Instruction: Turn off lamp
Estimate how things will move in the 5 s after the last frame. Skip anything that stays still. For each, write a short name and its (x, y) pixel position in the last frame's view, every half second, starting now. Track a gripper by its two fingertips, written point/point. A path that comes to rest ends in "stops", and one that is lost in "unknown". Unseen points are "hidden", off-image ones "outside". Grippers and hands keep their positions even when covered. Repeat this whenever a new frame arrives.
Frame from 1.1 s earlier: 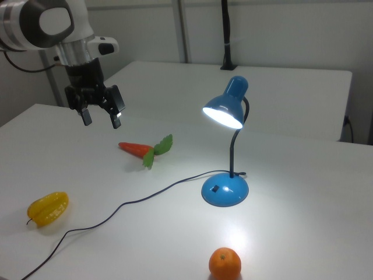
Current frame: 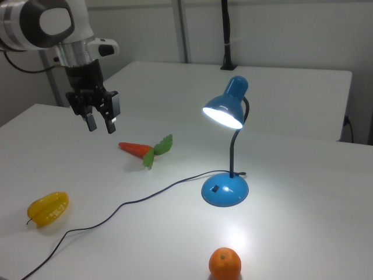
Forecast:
robot gripper: (93, 129)/(111, 132) (104, 135)/(114, 136) (120, 145)/(123, 144) (154, 171)/(157, 171) (187, 197)/(190, 197) (203, 195)/(205, 195) (210, 193)/(213, 193) (212, 192)/(215, 192) (207, 191)/(209, 191) (195, 191)/(198, 191) (184, 191)/(187, 191)

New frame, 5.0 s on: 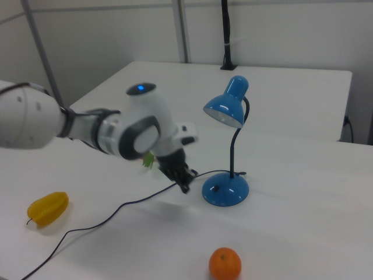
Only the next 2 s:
robot gripper: (184, 191)/(186, 191) (145, 167)/(150, 167) (107, 143)/(113, 143) (84, 129)/(101, 130) (78, 125)/(106, 128)

